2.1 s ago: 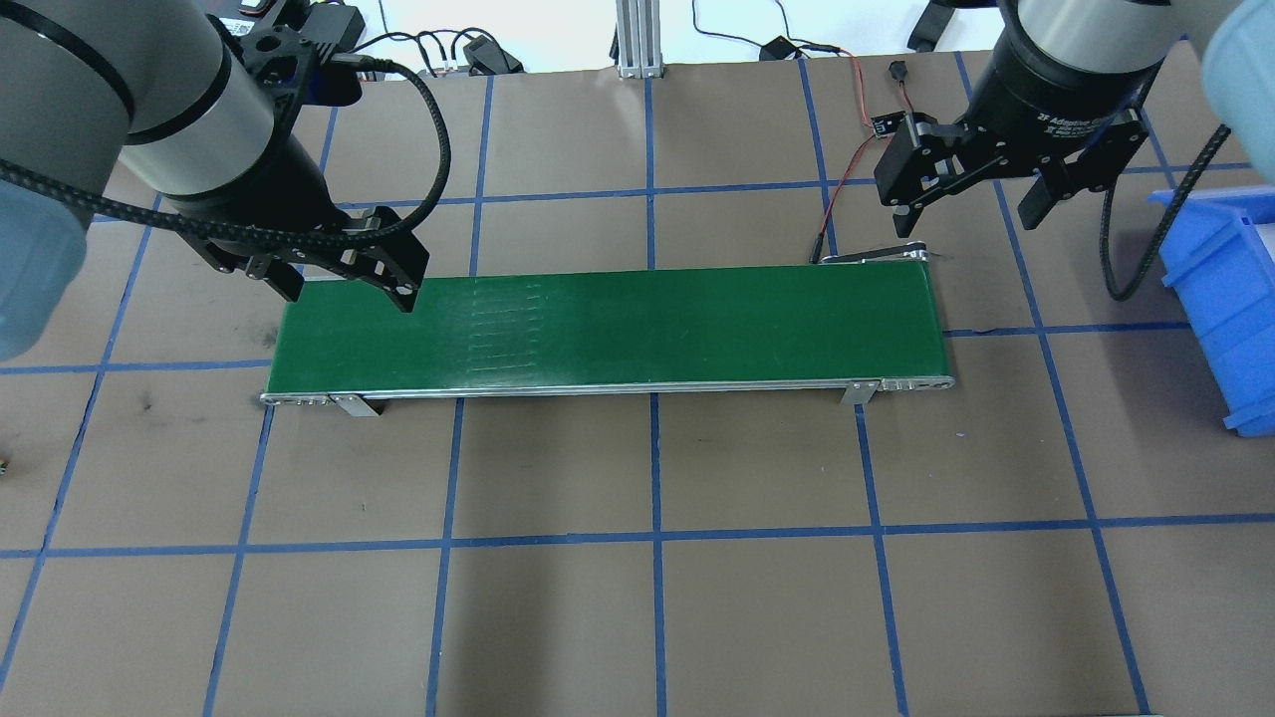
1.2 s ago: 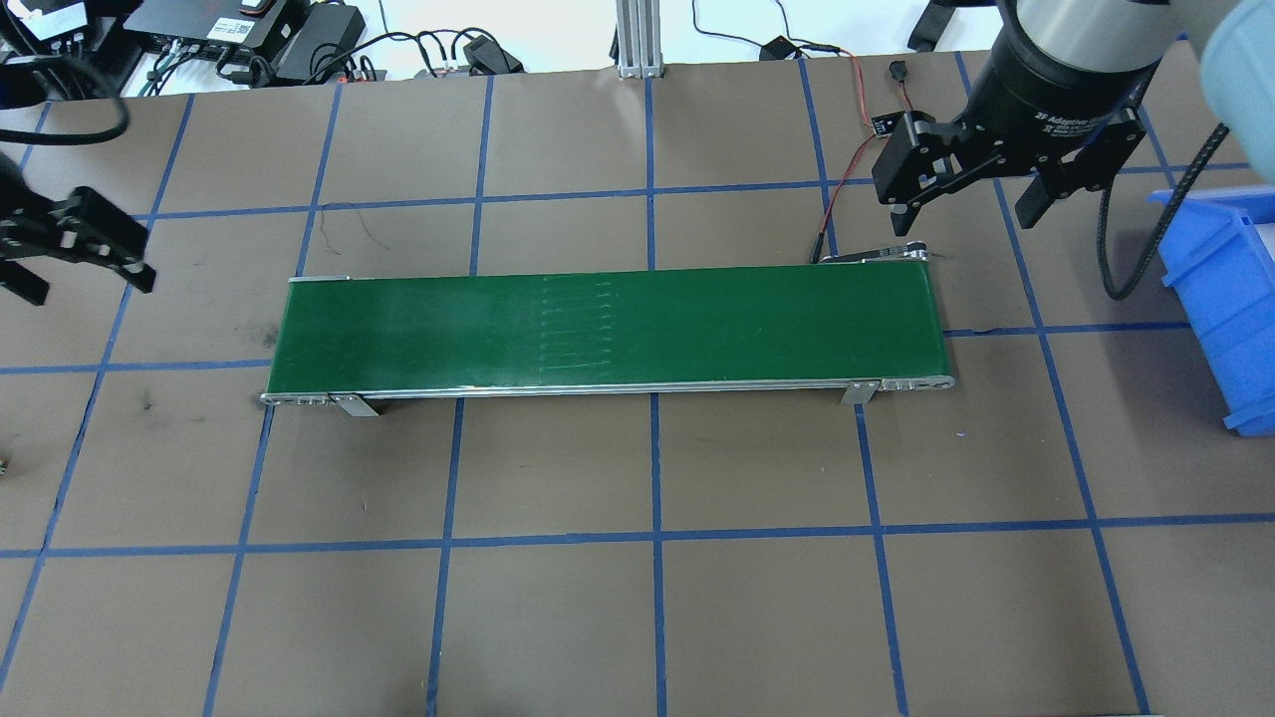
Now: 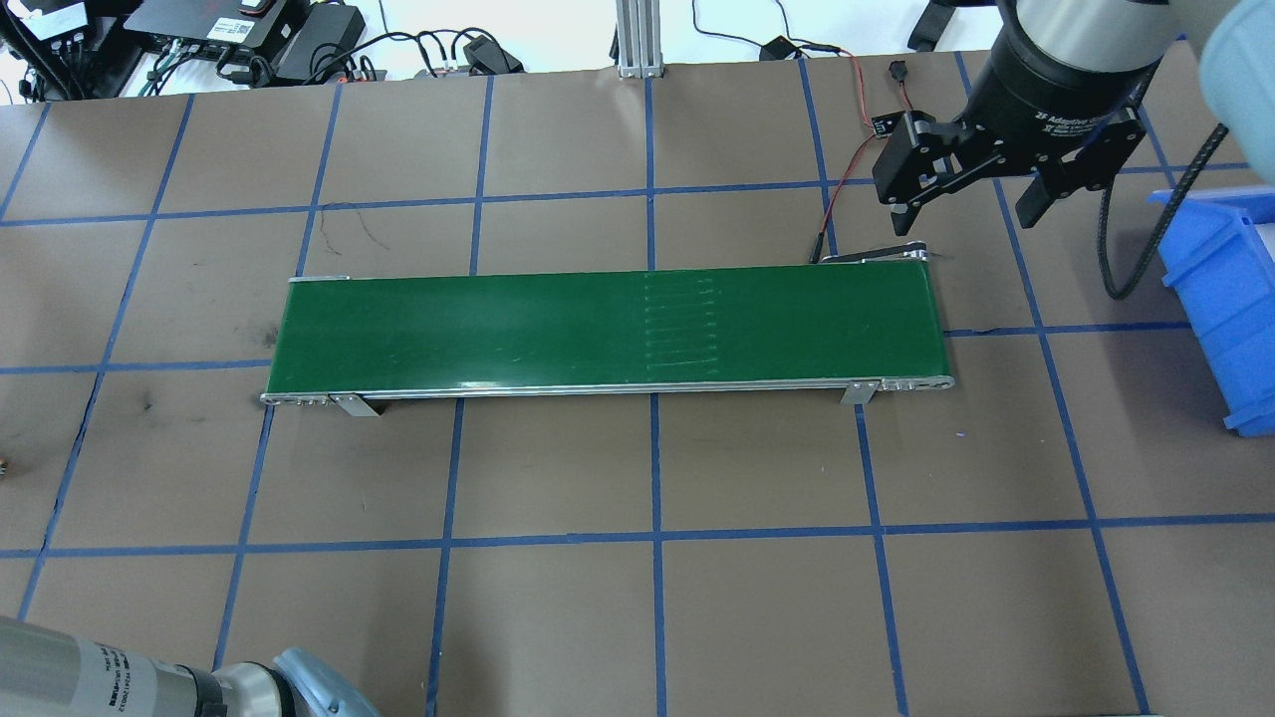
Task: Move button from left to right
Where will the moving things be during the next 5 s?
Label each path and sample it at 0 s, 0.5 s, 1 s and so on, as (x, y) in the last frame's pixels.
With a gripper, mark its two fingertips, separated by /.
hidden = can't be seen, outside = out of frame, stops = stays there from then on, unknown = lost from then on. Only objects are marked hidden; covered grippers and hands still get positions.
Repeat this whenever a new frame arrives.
green and white push button: (2, 466) (2, 466) (2, 466) hidden hidden (4, 476) (2, 474) hidden (73, 331) (209, 291) (257, 307)
left gripper: outside outside outside outside outside outside outside outside (58, 330)/(96, 332) (183, 284)/(234, 293) (233, 303)/(281, 309)

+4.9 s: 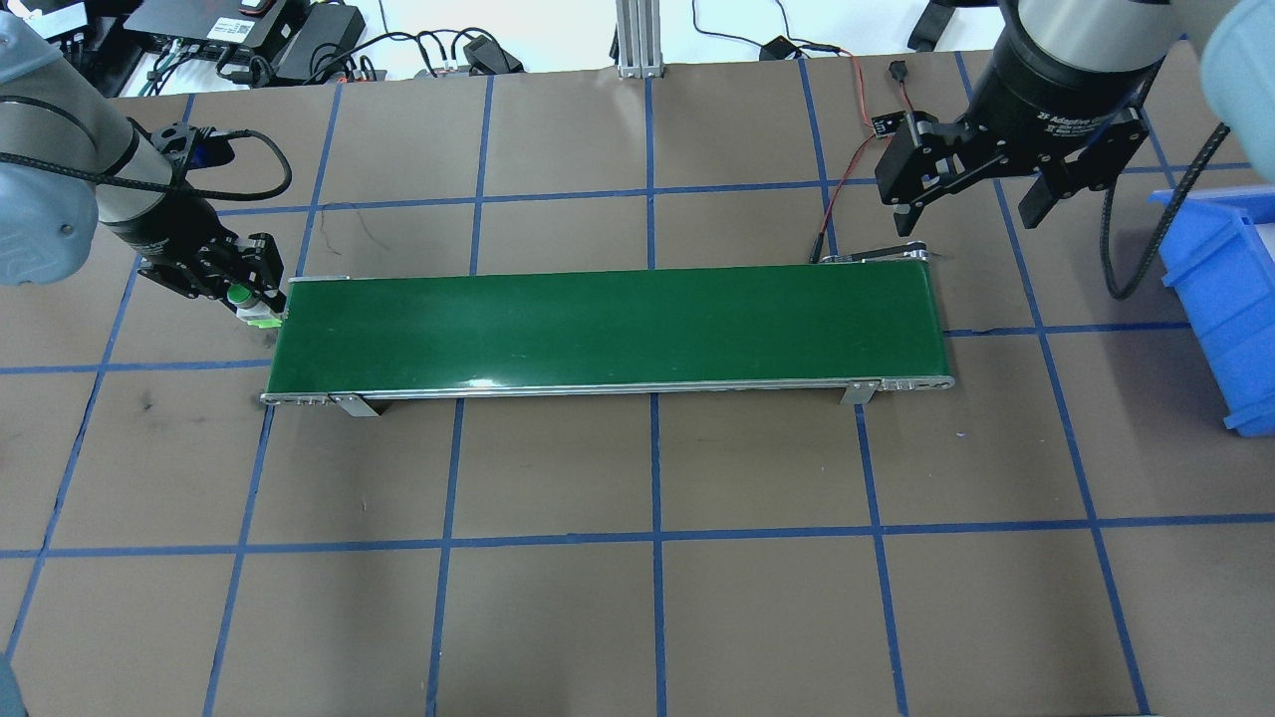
green and white push button: (255, 307) (271, 309) (288, 319) (320, 324) (365, 323) (410, 323) (456, 321) (504, 319) (552, 317) (601, 316) (646, 315)
left gripper: (231, 303)/(279, 309) (247, 305)/(295, 311) (263, 315)/(309, 321) (285, 321)/(332, 316) (289, 310)/(367, 299) (251, 315)/(350, 303) (222, 322)/(326, 311) (212, 329)/(319, 314) (206, 339)/(316, 322) stops
right gripper: (904, 233)/(1030, 225) (904, 233)/(1030, 225) (904, 233)/(1030, 225) (904, 233)/(1030, 225) (904, 233)/(1030, 225) (895, 227)/(1017, 219) (845, 245)/(950, 240) (801, 246)/(891, 253) (783, 249)/(868, 258) (776, 251)/(858, 260) (767, 253)/(851, 268)

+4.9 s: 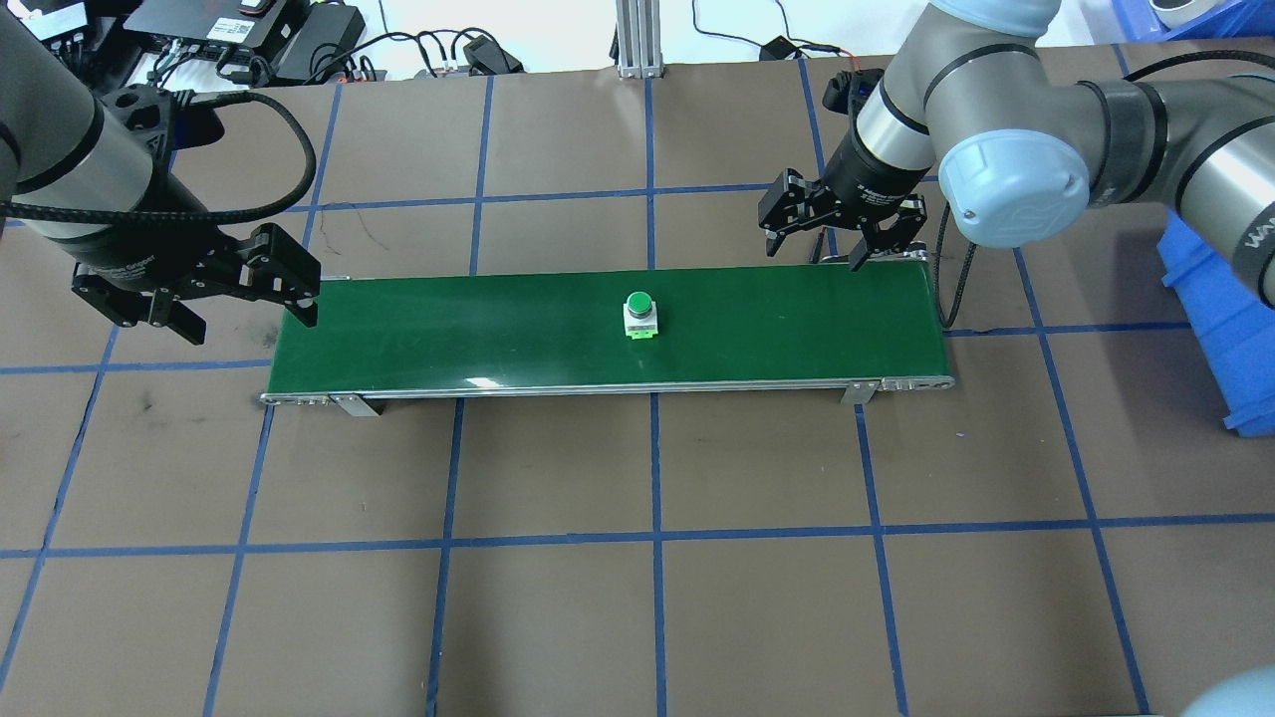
green and white push button: (640, 315) (688, 315) (739, 312) (791, 311) (847, 309) (928, 266) (1094, 201) hidden hidden hidden hidden
left gripper: (199, 341)/(311, 325) (183, 341)/(298, 325) (159, 349)/(279, 335) (162, 361)/(281, 347) (170, 348)/(287, 336) (180, 342)/(293, 330) (183, 338)/(297, 326) (182, 332)/(295, 320) (186, 341)/(300, 327) (194, 332)/(304, 320) (234, 325)/(342, 322)
right gripper: (771, 253)/(855, 267) (742, 257)/(826, 275) (712, 284)/(794, 293) (751, 309)/(826, 306) (823, 313)/(873, 308) (902, 270)/(954, 260) (1064, 207)/(1122, 189) outside outside outside outside

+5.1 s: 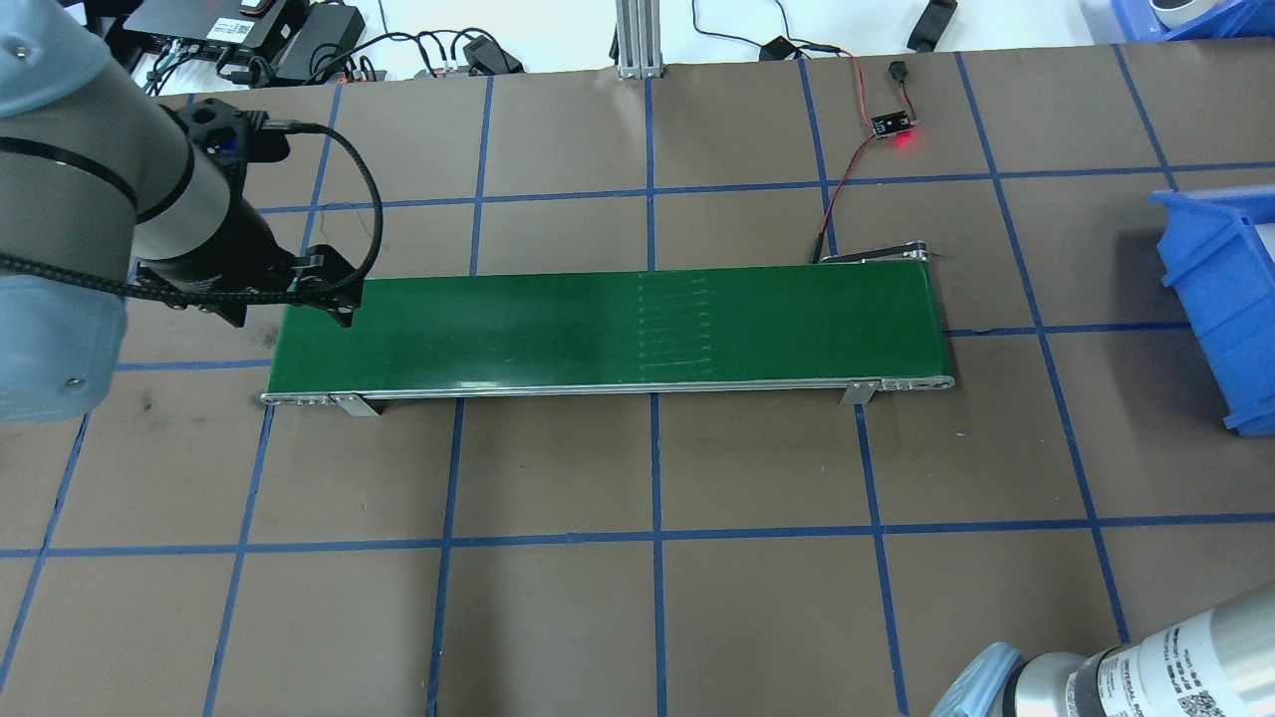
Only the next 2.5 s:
left gripper: (239, 325)/(347, 323) (281, 299)/(386, 303) (275, 291)/(385, 301) (276, 285)/(385, 294) stops
right gripper: outside outside (1207, 192)/(1271, 173) (975, 177)/(1092, 153) (820, 229)/(947, 225) (809, 237)/(936, 233)

